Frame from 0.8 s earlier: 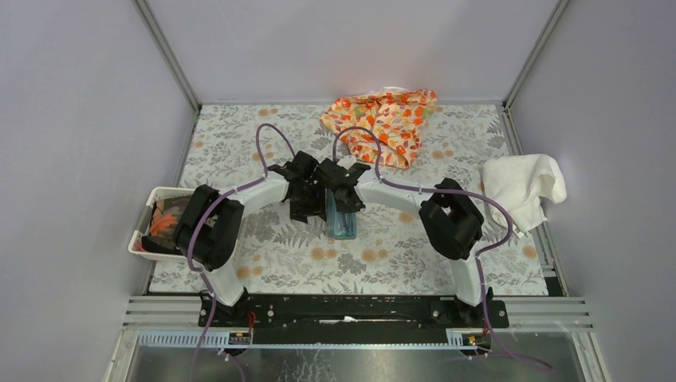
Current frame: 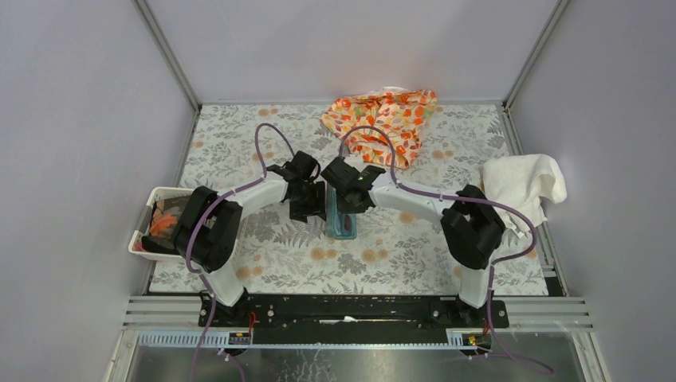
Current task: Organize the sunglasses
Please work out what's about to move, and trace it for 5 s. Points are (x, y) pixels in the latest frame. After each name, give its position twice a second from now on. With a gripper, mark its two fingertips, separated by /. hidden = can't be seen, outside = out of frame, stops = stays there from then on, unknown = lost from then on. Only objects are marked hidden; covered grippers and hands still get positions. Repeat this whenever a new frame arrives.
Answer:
robot's left gripper: (308, 221)/(325, 219) (305, 213)/(323, 211) (315, 205)/(330, 202) (318, 205)/(330, 203) (329, 205)/(331, 205) (339, 205)/(341, 205) (339, 213)/(340, 213) (332, 213)/(338, 211) (332, 221)/(356, 220) (337, 232)/(361, 233) (341, 232)/(359, 234)
robot's right gripper: (344, 210)/(352, 210) (358, 208)/(358, 208) (362, 207)/(366, 209) (356, 211)/(359, 213) (355, 213)/(356, 213) (354, 213)/(355, 213) (354, 213)/(354, 213) (358, 216)/(359, 216) (360, 218)/(361, 218) stops

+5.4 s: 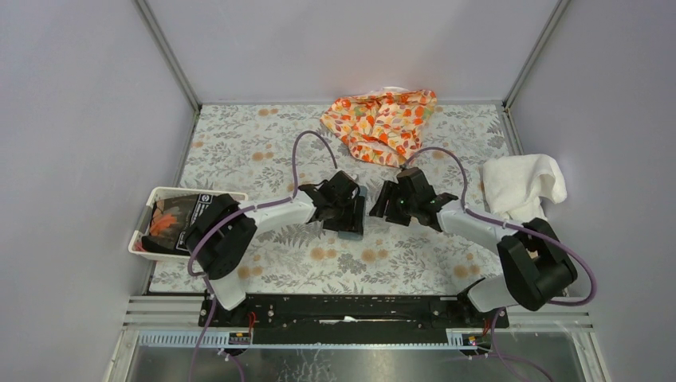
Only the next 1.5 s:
robot's left gripper: (342, 229)/(361, 231) (334, 224)/(360, 227) (328, 186)/(357, 188) (294, 186)/(324, 185)
robot's right gripper: (371, 213)/(386, 218) (387, 213)/(410, 218) (421, 179)/(451, 188) (438, 180)/(468, 192)

